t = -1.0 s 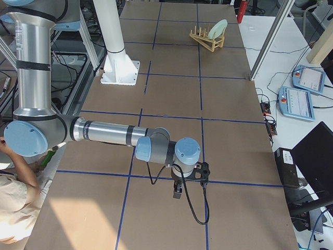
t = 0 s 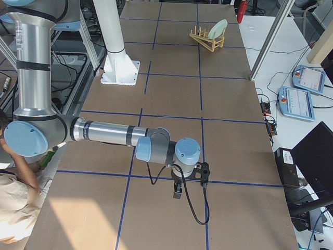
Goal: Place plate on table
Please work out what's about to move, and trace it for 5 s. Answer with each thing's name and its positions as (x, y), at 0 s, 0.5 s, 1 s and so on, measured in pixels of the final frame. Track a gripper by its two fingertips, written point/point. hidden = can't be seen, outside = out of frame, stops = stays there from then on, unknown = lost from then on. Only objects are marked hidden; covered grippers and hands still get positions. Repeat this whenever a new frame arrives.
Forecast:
pale green plate: (217, 29) (217, 29) (217, 29) (218, 29) (218, 29) (218, 28) (217, 18) (214, 13) (200, 29) (185, 44) (177, 54)
right gripper: outside outside outside (220, 14)/(227, 11) (222, 18)/(226, 15) (224, 20)/(225, 19) (224, 10)/(226, 9) (222, 5)/(224, 4) (207, 26)/(209, 26) (192, 46)/(193, 47) (188, 50)/(189, 52)

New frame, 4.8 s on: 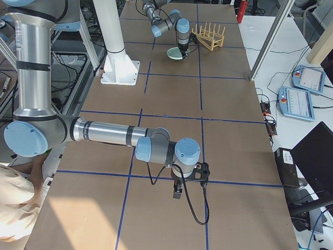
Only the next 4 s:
right gripper: (184, 57)/(185, 58) (193, 43)/(195, 44) (201, 30)/(203, 30) outside outside outside outside outside outside

